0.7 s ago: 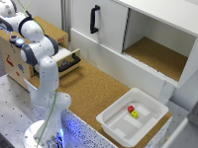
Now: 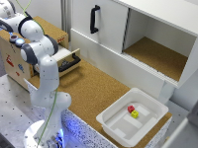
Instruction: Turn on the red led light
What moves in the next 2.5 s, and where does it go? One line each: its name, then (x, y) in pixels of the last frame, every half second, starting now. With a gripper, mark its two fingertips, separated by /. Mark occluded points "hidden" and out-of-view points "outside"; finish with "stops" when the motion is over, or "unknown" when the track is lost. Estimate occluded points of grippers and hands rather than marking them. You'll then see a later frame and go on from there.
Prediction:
gripper: (10, 30)/(10, 30) (12, 32)/(12, 32) (9, 30)/(9, 30) (12, 23)/(7, 26) (13, 22)/(3, 28) (19, 21)/(9, 26)

